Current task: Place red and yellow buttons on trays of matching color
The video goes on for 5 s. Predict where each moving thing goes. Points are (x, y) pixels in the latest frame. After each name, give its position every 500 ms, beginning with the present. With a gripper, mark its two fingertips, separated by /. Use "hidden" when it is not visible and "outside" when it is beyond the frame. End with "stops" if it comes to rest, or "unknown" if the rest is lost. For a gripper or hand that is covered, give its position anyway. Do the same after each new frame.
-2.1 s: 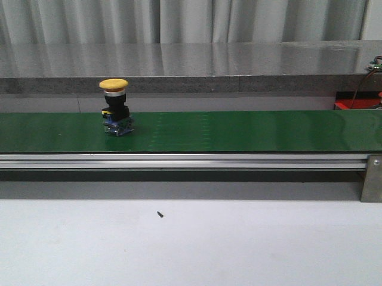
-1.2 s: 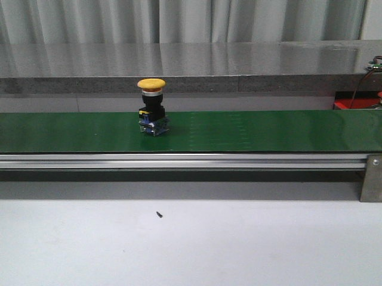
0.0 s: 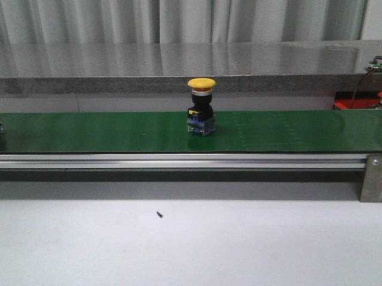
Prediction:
yellow mushroom push button: (202, 106) (222, 106) (242, 106) (263, 106) (286, 105) (308, 105) (332, 101) (358, 94) hidden hidden hidden
yellow mushroom push button: (1, 125) (7, 115) (21, 111) (40, 111) (62, 111) (83, 110) (103, 110) (122, 110) (141, 110) (162, 110) (184, 109)
robot's right gripper: outside outside outside outside outside (315, 59)/(349, 62) (306, 105)/(336, 107) (336, 107)/(357, 107) outside outside outside

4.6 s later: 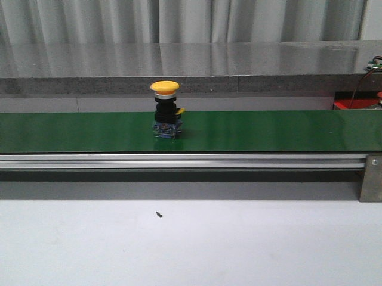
yellow mushroom push button: (167, 110) (189, 109) (211, 109) (233, 109) (256, 109) (276, 108) (298, 108) (326, 106) (361, 101) hidden hidden
robot's right gripper: outside outside outside outside (368, 62)/outside (316, 95)/(347, 92) (307, 100)/(337, 96) (298, 108)/(323, 105) (335, 109)/(354, 107) outside outside

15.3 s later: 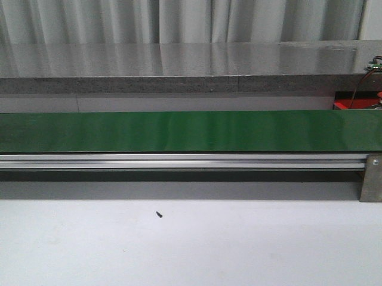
yellow mushroom push button: hidden hidden hidden hidden (1, 120) (8, 107) (24, 106) (42, 106) (63, 106) (81, 106) (98, 105)

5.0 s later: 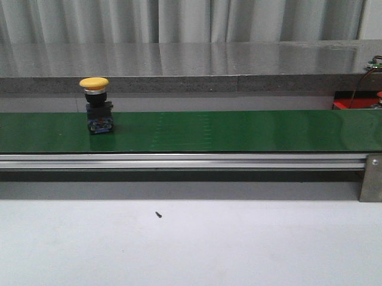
yellow mushroom push button: (98, 105) (120, 105) (137, 105) (159, 105) (178, 105) (198, 105) (218, 105) (236, 105) (258, 104) (281, 104) (303, 104)
yellow mushroom push button: hidden hidden hidden hidden hidden hidden hidden (1, 119) (9, 111) (27, 109) (48, 108)
robot's right gripper: outside outside outside outside outside outside outside outside outside outside (379, 52)/outside

